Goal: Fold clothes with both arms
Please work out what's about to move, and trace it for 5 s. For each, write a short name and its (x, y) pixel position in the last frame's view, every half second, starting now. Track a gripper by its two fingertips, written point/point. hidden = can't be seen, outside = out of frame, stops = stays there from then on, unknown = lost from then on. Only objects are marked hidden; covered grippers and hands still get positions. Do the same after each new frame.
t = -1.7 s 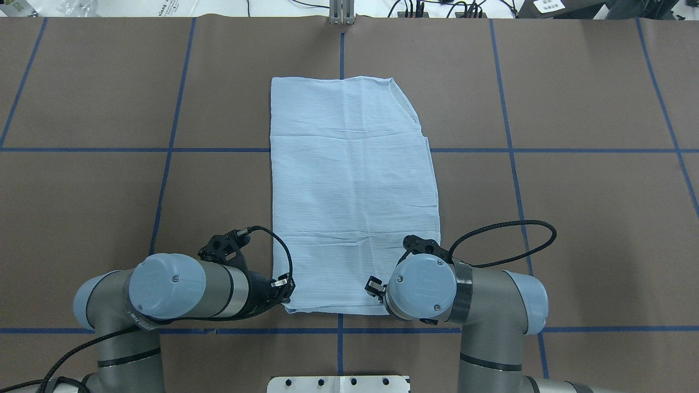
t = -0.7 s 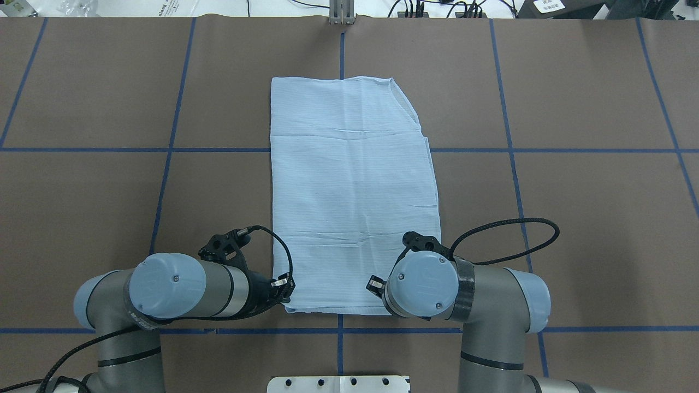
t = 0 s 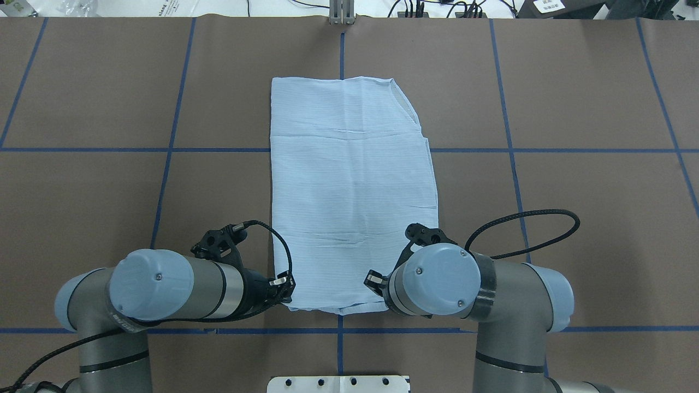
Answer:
light blue garment: (352, 198) (347, 226) (343, 255) (339, 274) (338, 262) (339, 243) (341, 227) (340, 223) (340, 218) stops
robot's left gripper: (288, 297)/(288, 296) (281, 310)/(282, 310) (273, 365)/(273, 365) outside (270, 360)/(271, 360) (265, 267)/(266, 267) (261, 214)/(262, 213) (265, 186)/(266, 186) (270, 165)/(271, 165) (265, 158)/(265, 158) (265, 157)/(266, 156)
robot's right gripper: (390, 298)/(390, 299) (389, 320)/(389, 320) (384, 353)/(385, 353) (388, 364)/(388, 364) (390, 334)/(390, 335) (386, 268)/(387, 268) (380, 206)/(380, 207) (362, 173)/(362, 173) (360, 164)/(360, 164) (364, 168)/(365, 168) (357, 164)/(362, 166)

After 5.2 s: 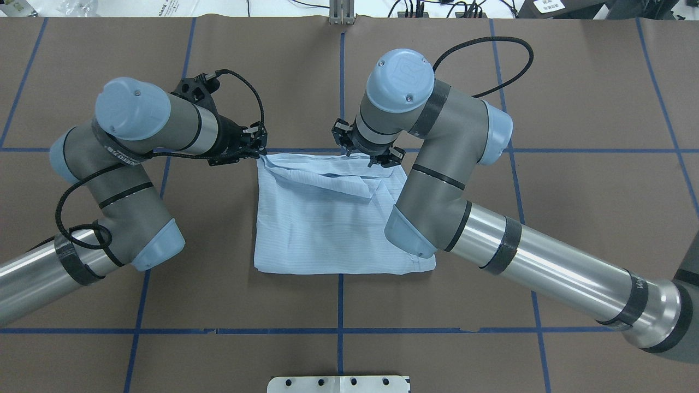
robot's left gripper: (259, 153)/(263, 151) (223, 146)/(254, 129) (190, 130)/(225, 111) (180, 127)/(214, 108) (178, 128)/(212, 109) stops
robot's right gripper: (351, 154)/(368, 163) (323, 170)/(363, 186) (305, 205)/(346, 208) (304, 183)/(343, 182) (315, 144)/(352, 141) (313, 115)/(352, 112) (310, 143)/(349, 139) (312, 166)/(351, 162) (317, 168)/(355, 164) (323, 161)/(360, 157) (331, 143)/(368, 140)

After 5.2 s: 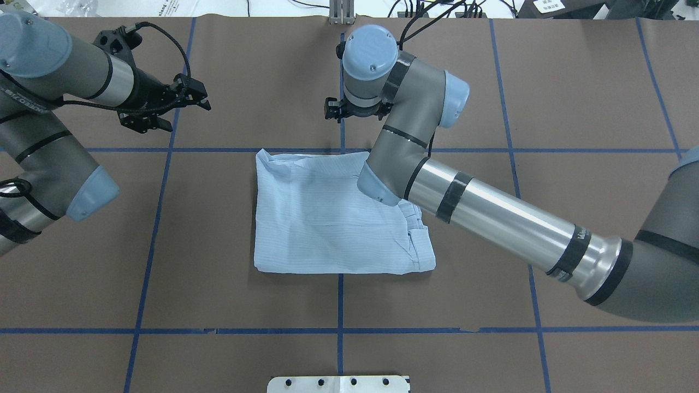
robot's left gripper: (172, 126)/(207, 107) (121, 94)/(160, 82) (7, 77)/(52, 82) outside outside outside outside outside outside stops
robot's right gripper: (341, 119)/(379, 116) (429, 66)/(469, 64) (574, 64)/(614, 57) (693, 108)/outside outside outside outside outside outside stops

